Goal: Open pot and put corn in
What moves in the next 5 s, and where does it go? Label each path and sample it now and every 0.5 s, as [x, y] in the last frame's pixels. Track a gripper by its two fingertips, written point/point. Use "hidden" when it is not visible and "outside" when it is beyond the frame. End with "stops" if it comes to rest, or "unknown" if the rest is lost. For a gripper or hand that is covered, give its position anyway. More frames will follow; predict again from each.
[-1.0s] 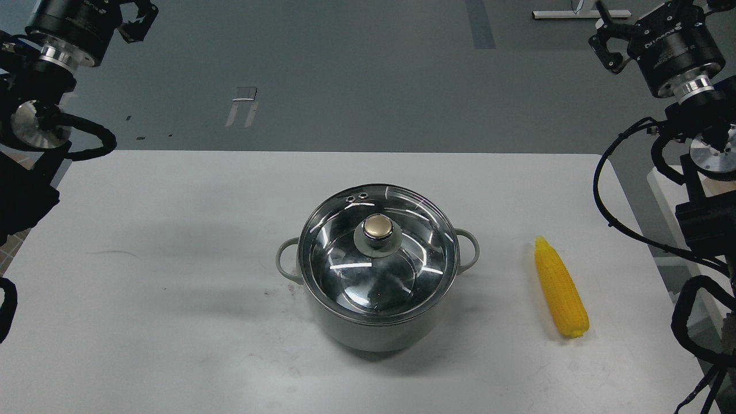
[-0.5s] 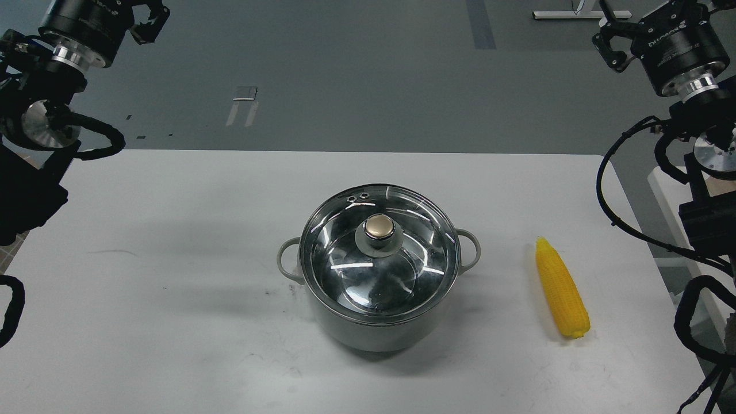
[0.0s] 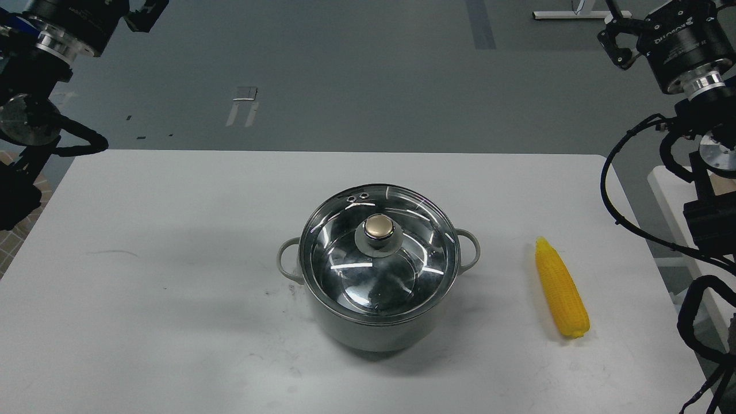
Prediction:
glass pot lid with brass knob: [378, 252] [378, 252] [378, 252] [378, 252] [378, 252] [379, 252] [379, 227] [284, 176] [167, 200] [130, 241] [127, 254]
robot's left gripper: outside outside [406, 164]/[384, 123] [398, 246]/[384, 205] [389, 244]/[376, 211] [391, 241]/[382, 219] [396, 221]/[390, 206] [286, 135]/[277, 123] [136, 186]/[124, 180] [135, 229]/[123, 224] [138, 235]/[108, 222]

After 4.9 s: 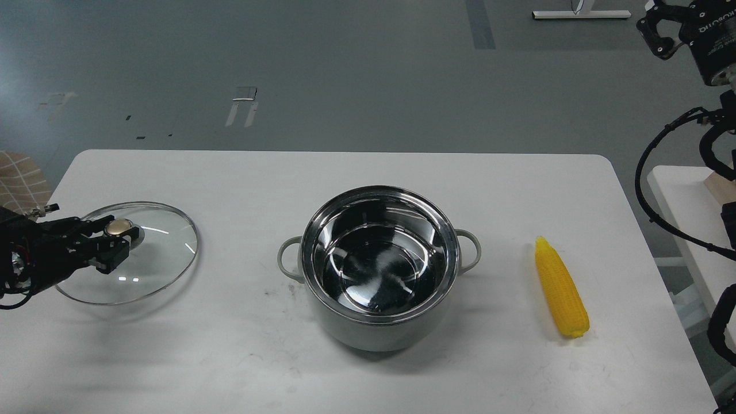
yellow corn cob: [562, 289] [562, 289] [562, 289] [562, 289] [562, 289] [562, 289] [533, 269] [460, 240] [402, 231] [393, 260] [390, 268]
robot's left gripper: [138, 235]/[108, 222] [136, 203]/[98, 193] outside outside outside outside outside outside outside stops
robot's right gripper: outside outside outside/[663, 10] [596, 111]/[635, 124] [549, 245]/[590, 248] [540, 277]/[562, 277] [550, 234]/[550, 234] [439, 154]/[439, 154] [377, 228]/[400, 217] [363, 241]/[400, 224] [377, 103]/[410, 115]

